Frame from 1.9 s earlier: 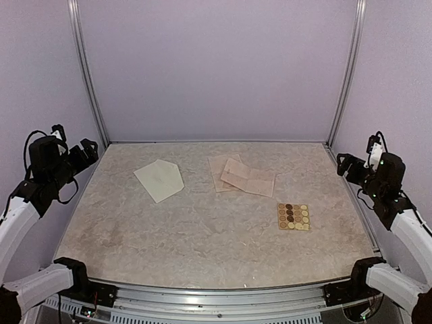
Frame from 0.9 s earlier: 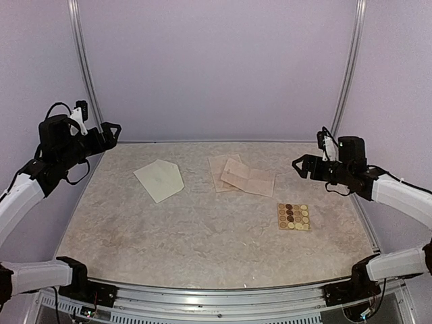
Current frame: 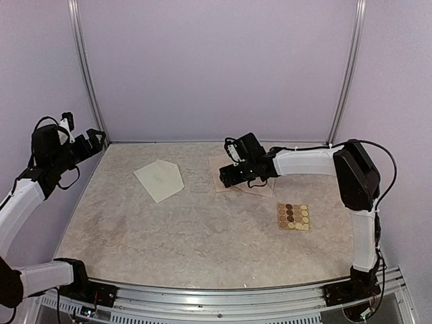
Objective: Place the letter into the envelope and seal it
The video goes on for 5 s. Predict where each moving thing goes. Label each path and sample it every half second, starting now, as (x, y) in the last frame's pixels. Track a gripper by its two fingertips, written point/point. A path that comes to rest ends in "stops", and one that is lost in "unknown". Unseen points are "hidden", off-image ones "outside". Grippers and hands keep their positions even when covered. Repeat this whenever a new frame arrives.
creased letter with cream back: (248, 178) (248, 178) (248, 178) (249, 176) (235, 163) (221, 150) (206, 138) (205, 139) (205, 142) (200, 160) (200, 180)
robot's left gripper: (85, 145)/(104, 134) (86, 145)/(105, 134) (86, 145)/(105, 135) (91, 145)/(110, 135) (153, 167)/(163, 155) (181, 179)/(184, 164) (190, 163)/(190, 150) (202, 158)/(203, 147) (200, 149)/(199, 146) (192, 156)/(192, 156) (200, 190)/(200, 190)
robot's right gripper: (222, 178)/(242, 172) (221, 184)/(238, 172) (228, 181)/(236, 175) (238, 165)/(238, 165) (232, 151)/(233, 151) (224, 144)/(224, 144) (221, 143)/(221, 143) (220, 144)/(220, 144) (223, 146)/(223, 146) (235, 153)/(243, 149) (233, 186)/(236, 169)

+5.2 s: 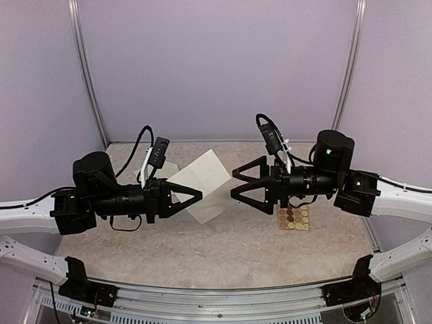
creased letter with cream back: (203, 187) (207, 193) (211, 196) (212, 200) (213, 203) (216, 208) (217, 213) (214, 211) (201, 175) (198, 164) (199, 165)
robot's left gripper: (201, 194)/(201, 195) (205, 202)/(205, 202) (203, 198)/(203, 198) (153, 149)/(162, 160) (193, 181)/(206, 202) (202, 198)/(211, 220) (207, 212)/(209, 217) (206, 214)/(206, 215) (195, 184)/(196, 184) (193, 171)/(194, 172) (194, 172)/(195, 173)
robot's right gripper: (232, 192)/(234, 173) (224, 203)/(221, 191) (221, 197)/(221, 197) (222, 192)/(222, 192) (216, 196)/(216, 196) (215, 200)/(215, 200) (213, 202)/(213, 202) (217, 194)/(224, 184) (226, 189)/(236, 180) (209, 172)/(212, 165) (203, 160)/(203, 160)

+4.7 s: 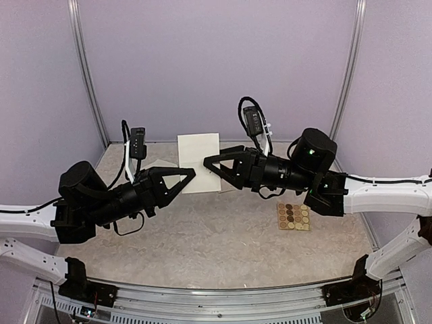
cream envelope: (160, 180) (160, 180) (160, 180) (160, 180) (160, 180) (160, 180) (160, 180) (160, 180) (156, 179) (155, 187) (184, 219)
creased letter with cream back: (199, 163) (199, 167) (200, 177) (205, 184) (210, 184) (227, 180) (240, 179) (243, 179) (242, 180) (245, 181) (252, 185)
robot's left gripper: (194, 171)/(194, 171) (195, 172)/(197, 175) (195, 172)/(198, 175) (191, 165)/(192, 166) (186, 160)/(188, 161) (160, 150)/(178, 142) (168, 167)/(186, 162) (168, 175)/(181, 172) (170, 175)/(174, 174) (171, 181)/(171, 181) (199, 214)/(199, 214)
robot's right gripper: (205, 162)/(205, 157) (203, 164)/(203, 164) (205, 173)/(205, 173) (209, 180)/(209, 180) (213, 181)/(213, 181) (233, 176)/(233, 176) (248, 173)/(248, 173) (247, 176)/(247, 176) (246, 177)/(246, 177) (248, 178)/(248, 178) (259, 181)/(259, 181)

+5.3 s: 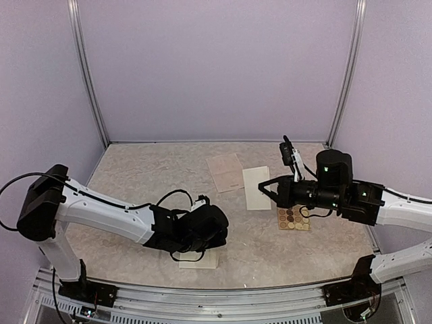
cream envelope: (202, 240) (204, 240) (204, 240) (204, 240) (204, 240) (204, 240) (205, 239) (209, 239) (214, 238) (218, 237) (218, 237)
creased letter with cream back: (257, 188) (255, 200) (234, 222) (226, 225) (224, 227) (222, 228) (218, 228) (219, 229) (223, 230) stops
robot's left gripper: (217, 234)/(222, 233) (205, 222)/(225, 218) (174, 220)/(189, 216) (178, 221)/(191, 218) (179, 228)/(190, 226) (184, 229)/(190, 227) (184, 229)/(190, 228) (188, 229)/(193, 228) (186, 227)/(193, 226) (184, 227)/(193, 225) (194, 226)/(200, 225)
robot's right gripper: (260, 186)/(260, 185) (257, 199)/(258, 198) (234, 220)/(235, 220) (225, 221)/(225, 221) (229, 225)/(230, 225) (225, 226)/(225, 226) (220, 228)/(221, 228) (215, 226)/(215, 226) (218, 225)/(226, 225) (219, 225)/(233, 224) (218, 225)/(231, 224)

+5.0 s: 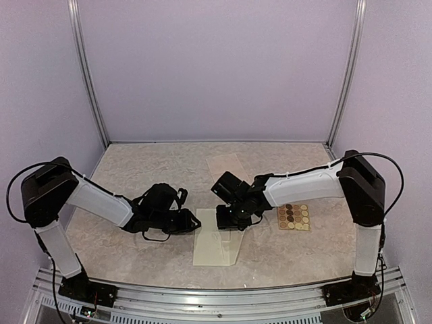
creased letter with cream back: (226, 230) (225, 232) (225, 233) (225, 236) (225, 237) (224, 238) (223, 238) (223, 239) (222, 240) (222, 240) hidden
robot's left gripper: (195, 226)/(200, 224) (196, 225)/(200, 225) (191, 229)/(198, 227) (193, 235)/(200, 233) (196, 239)/(203, 237) (196, 239)/(203, 238) (197, 240)/(204, 239) (196, 242)/(203, 241) (196, 247)/(203, 245) (196, 248)/(204, 245) (169, 204)/(187, 197)
robot's right gripper: (218, 225)/(230, 224) (212, 226)/(224, 226) (214, 225)/(230, 226) (215, 231)/(228, 232) (215, 233)/(229, 234) (213, 236)/(227, 236) (209, 236)/(222, 237) (209, 237)/(224, 238) (211, 238)/(226, 239) (210, 239)/(224, 240) (225, 207)/(246, 208)

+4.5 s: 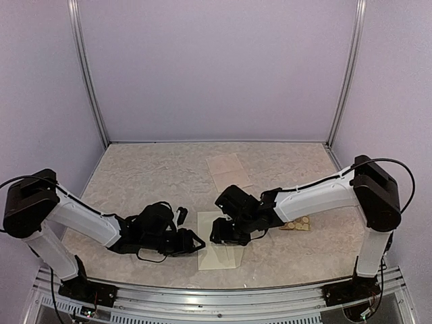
flat pink paper sheet: (228, 173) (228, 173) (228, 173) (228, 173) (229, 175) (231, 179) (250, 198) (264, 207) stops
robot's left gripper: (195, 247)/(204, 244) (166, 201)/(185, 194) (134, 171)/(152, 164) (134, 174)/(152, 168) (134, 174)/(152, 169) (136, 173)/(154, 168) (155, 181)/(174, 177) (201, 187)/(218, 184) (231, 195)/(246, 192) (237, 209)/(251, 207) (239, 208)/(252, 206)
robot's right gripper: (211, 239)/(226, 240) (228, 204)/(249, 205) (254, 190)/(268, 192) (241, 177)/(252, 179) (232, 181)/(243, 183) (236, 192)/(247, 193) (241, 221)/(253, 221) (263, 203)/(279, 207) (292, 193)/(305, 198) (288, 194)/(300, 198) (285, 194)/(295, 198)

